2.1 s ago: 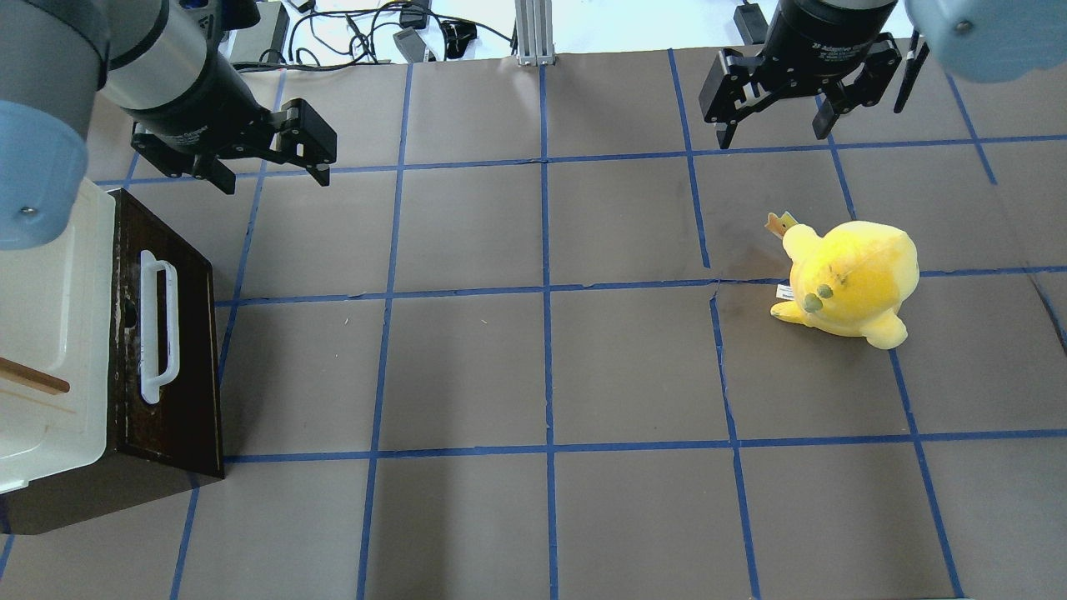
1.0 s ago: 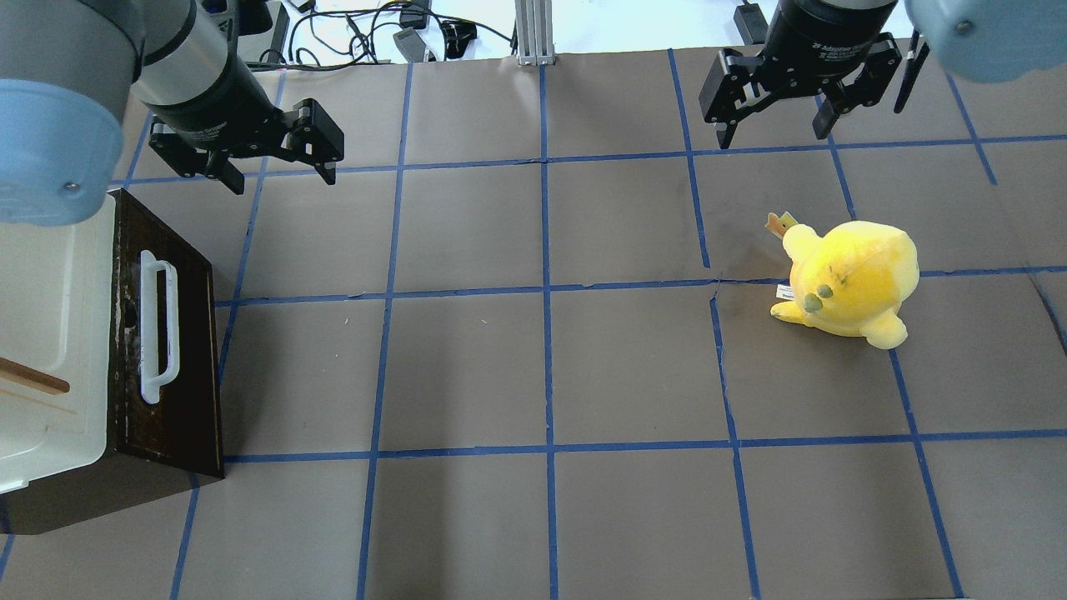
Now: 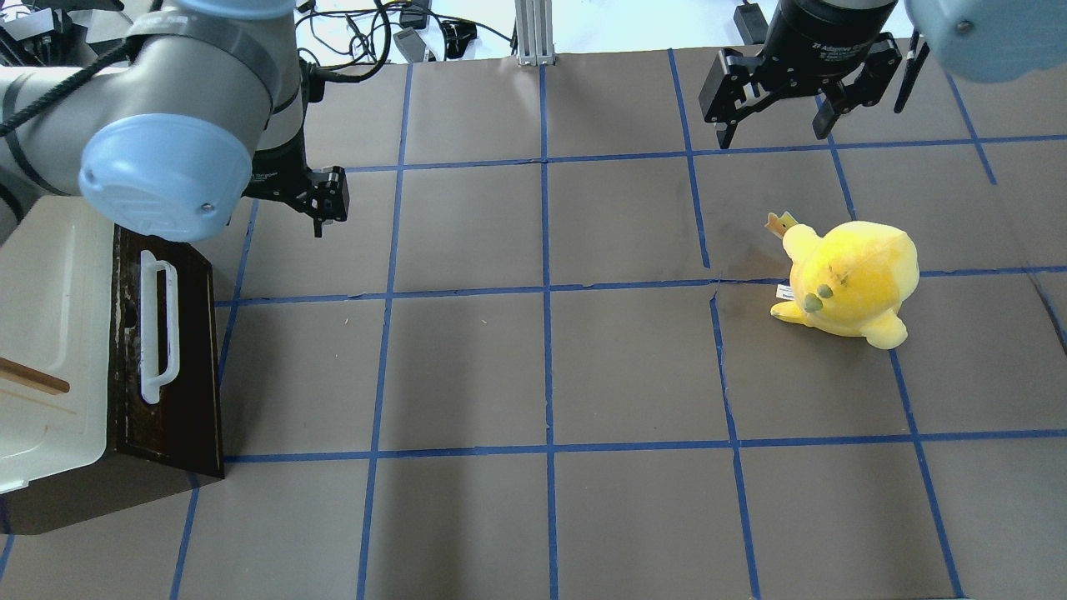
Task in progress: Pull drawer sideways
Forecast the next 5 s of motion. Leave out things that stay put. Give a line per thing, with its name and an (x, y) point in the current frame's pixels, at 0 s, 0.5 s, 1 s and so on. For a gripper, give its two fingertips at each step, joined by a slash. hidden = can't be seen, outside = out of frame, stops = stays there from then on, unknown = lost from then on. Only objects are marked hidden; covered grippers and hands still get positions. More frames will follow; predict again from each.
robot's left gripper: (231, 220)/(316, 230) (197, 245)/(276, 266) (178, 258)/(251, 288) (153, 286)/(217, 323) (150, 287)/(209, 327) (149, 289)/(204, 331) (146, 290)/(197, 332) (139, 293)/(191, 335) (141, 295)/(190, 336) (141, 298)/(183, 333) (145, 305)/(176, 332)

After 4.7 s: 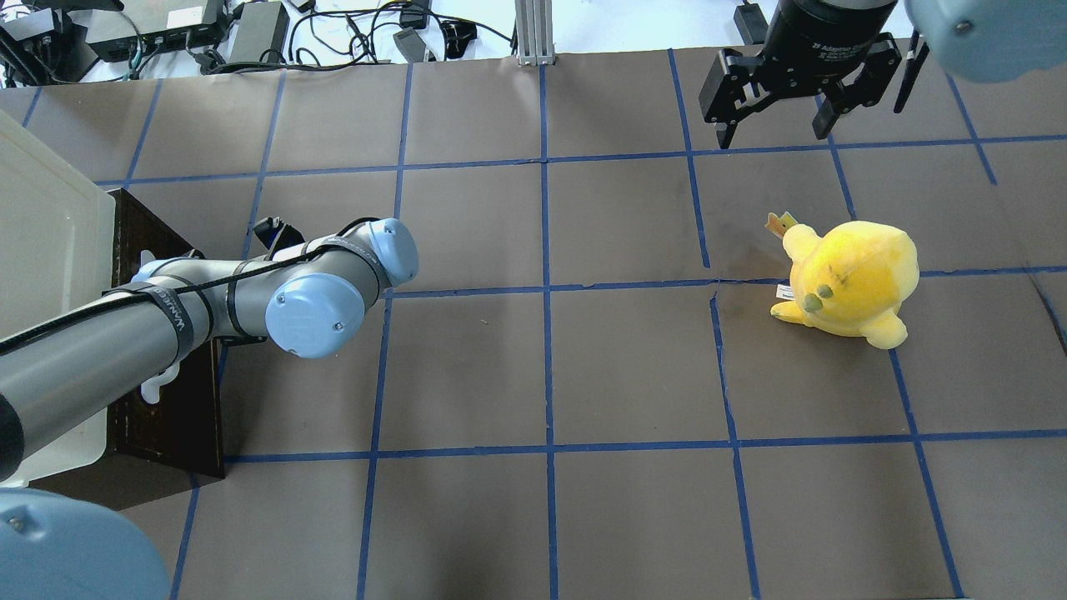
dark wooden drawer with white handle: (100, 340) (100, 340) (100, 340) (100, 340) (100, 340) (102, 339) (111, 337) (128, 333) (147, 329) (163, 326) (172, 325)
robot's left gripper: (142, 301)/(181, 333) (146, 307)/(175, 332) (146, 307)/(174, 332) (150, 312)/(169, 328) (152, 313)/(166, 325) (153, 312)/(168, 324) (158, 310)/(172, 323) (176, 304)/(189, 317) (204, 295)/(217, 307) (224, 293)/(237, 306) (232, 294)/(245, 306)

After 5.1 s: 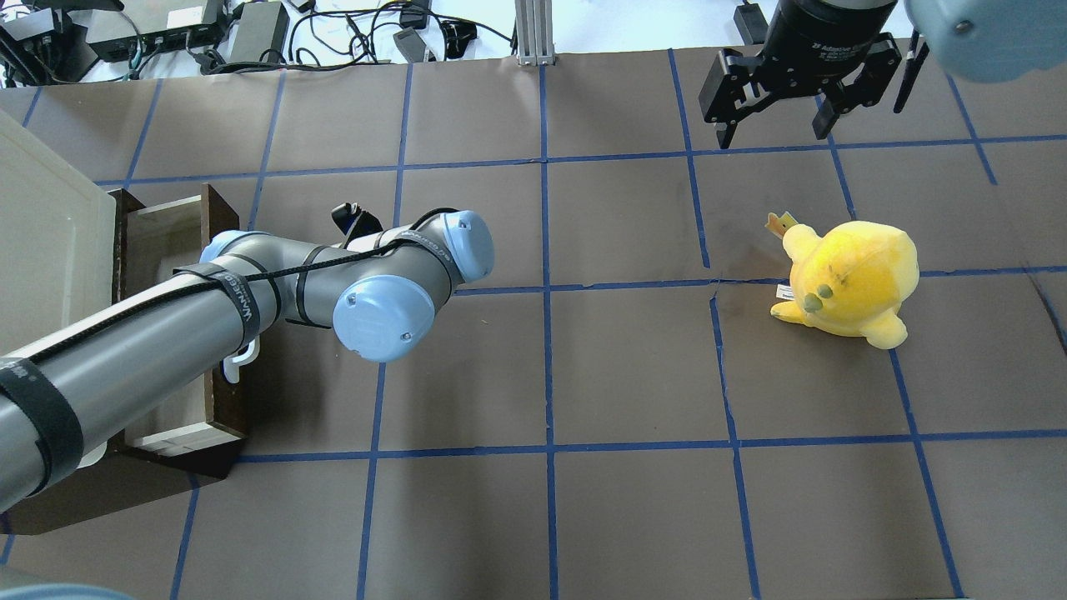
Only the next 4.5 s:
robot's left gripper: (233, 294)/(247, 306) (239, 290)/(254, 304) (229, 274)/(268, 311) (262, 250)/(312, 287) (322, 230)/(384, 256) (308, 205)/(392, 212) (258, 195)/(344, 187) (216, 200)/(307, 199) stops

